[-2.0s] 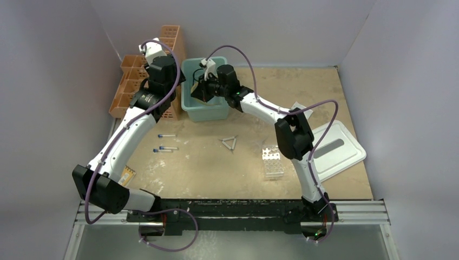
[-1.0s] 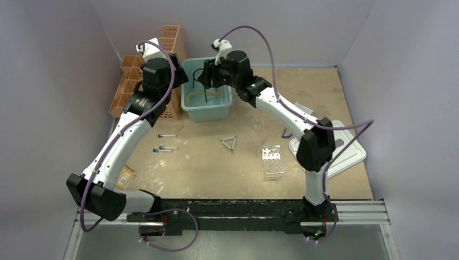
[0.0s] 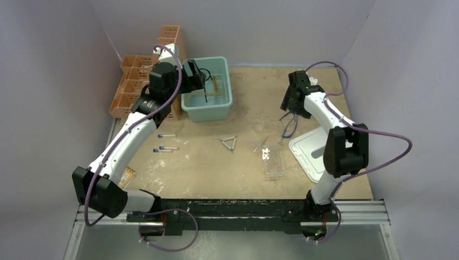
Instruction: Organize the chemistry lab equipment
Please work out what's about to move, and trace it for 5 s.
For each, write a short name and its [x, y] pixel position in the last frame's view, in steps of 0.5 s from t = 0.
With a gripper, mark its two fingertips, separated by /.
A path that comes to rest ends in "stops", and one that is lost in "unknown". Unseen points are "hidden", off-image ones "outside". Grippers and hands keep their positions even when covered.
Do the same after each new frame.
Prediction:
blue safety glasses: [289, 125] [289, 125] [289, 125] [289, 125] [287, 123] [283, 112] [272, 99] [263, 88] [261, 88] [253, 87] [239, 84]
robot's left gripper: [185, 78]/[205, 75] [188, 78]/[207, 75] [190, 76]/[208, 73] [194, 76]/[212, 73] [195, 77]/[213, 74] [198, 77]/[214, 74] [229, 78]/[239, 72] [250, 79]/[257, 74] [256, 76]/[258, 75] [258, 77]/[258, 77] [248, 74]/[248, 74]
robot's right gripper: [287, 110]/[303, 116] [291, 117]/[302, 120] [292, 116]/[300, 117] [288, 120]/[300, 122] [289, 123]/[294, 125] [286, 115]/[289, 116] [272, 92]/[274, 93] [258, 86]/[261, 87] [255, 85]/[257, 86] [254, 83]/[257, 85] [256, 78]/[261, 79]

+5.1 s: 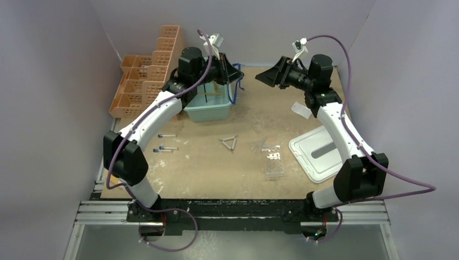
blue safety glasses: [235, 83] [220, 85] stops
robot's left gripper: [243, 74]/[243, 74] [227, 74]/[227, 74] [227, 84]/[228, 84] [227, 76]/[228, 76] [216, 76]/[221, 74] [212, 71]/[221, 69] [234, 92]/[249, 95] [237, 117]/[250, 122] [223, 135]/[231, 136] [222, 142]/[230, 141] [223, 144]/[225, 144]
robot's right gripper: [257, 76]/[263, 77] [259, 78]/[266, 79] [259, 82]/[267, 83] [258, 84]/[266, 86] [258, 84]/[265, 86] [263, 88]/[272, 91] [269, 104]/[280, 108] [275, 123]/[286, 129] [276, 124]/[287, 129] stops

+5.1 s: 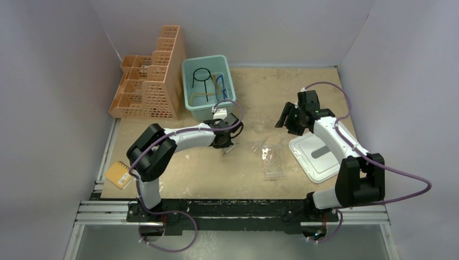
clay triangle: [228, 147] [225, 130] [213, 82] hidden hidden hidden hidden hidden hidden hidden hidden
robot's left gripper: [223, 144]/[224, 144] [225, 123]/[226, 123] [207, 78]/[208, 78] [210, 94]/[211, 94] [211, 93]/[212, 93] [211, 101]/[212, 100] [209, 94]/[217, 93] [244, 92]/[259, 97] [253, 117]/[269, 124] [253, 117]/[270, 123] [250, 113]/[266, 118]
robot's right gripper: [277, 126]/[288, 131] [278, 119]/[289, 124] [279, 110]/[290, 115] [277, 107]/[288, 112] [277, 107]/[287, 112] [275, 107]/[286, 112] [276, 105]/[287, 111] [286, 108]/[298, 115] [292, 117]/[306, 128] stops

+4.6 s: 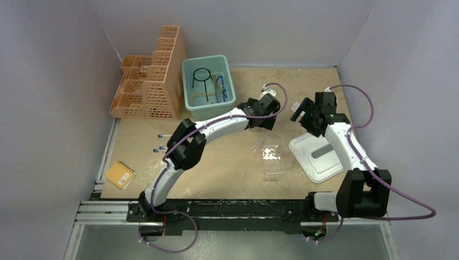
robot's left gripper: [252, 118]/[268, 124] [248, 111]/[265, 116] [246, 117]/[259, 120] [245, 115]/[257, 118] [212, 73]/[226, 72] [199, 93]/[211, 93] [191, 104]/[202, 104] [193, 105]/[204, 105] [192, 100]/[207, 99] [201, 81]/[218, 80] [245, 111]/[257, 115]

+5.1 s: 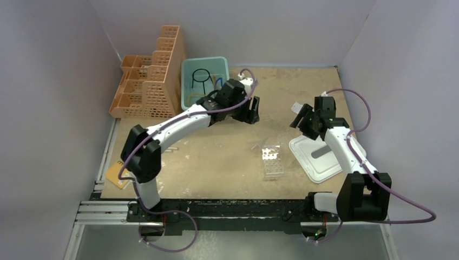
clear plastic pipettes: [259, 145] [259, 145] [257, 144] [245, 126] [232, 107] [220, 89] [212, 97] hidden hidden hidden hidden
robot's left gripper: [247, 115]/[259, 119] [258, 132]/[265, 135] [258, 137]/[264, 140] [255, 138]/[256, 138] [254, 122]/[255, 123] [221, 74]/[223, 74] [212, 91]/[213, 91] [212, 97]/[215, 97] [210, 94]/[222, 93] [223, 94]/[235, 95] [237, 105]/[248, 108]
robot's right gripper: [291, 125]/[303, 133] [291, 129]/[302, 136] [291, 130]/[302, 137] [292, 130]/[303, 137] [296, 123]/[308, 131] [296, 124]/[308, 132] [295, 126]/[306, 133] [295, 123]/[306, 131] [300, 102]/[312, 110] [305, 107]/[318, 114] [304, 107]/[314, 114]

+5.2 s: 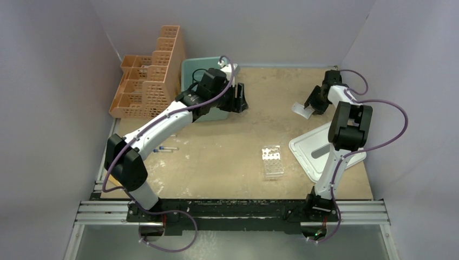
small white packet: [302, 110] [294, 111] [274, 120] [274, 120] [271, 122] [267, 123] [263, 125] [259, 127] [255, 129] stops
robot's left gripper: [236, 104]/[248, 107] [235, 103]/[247, 104] [239, 114]/[251, 113] [241, 126]/[254, 126] [239, 126]/[251, 126] [239, 122]/[251, 122] [240, 129]/[253, 128] [246, 127]/[254, 124] [239, 130]/[249, 127] [231, 137]/[242, 134] [227, 140]/[237, 135]
robot's right gripper: [305, 108]/[312, 113] [303, 112]/[303, 112] [281, 119]/[281, 119] [270, 114]/[279, 117] [273, 117]/[286, 119] [276, 119]/[276, 119] [267, 122]/[267, 122] [262, 123]/[262, 123] [261, 126]/[261, 126] [256, 127]/[261, 127] [252, 128]/[256, 127]

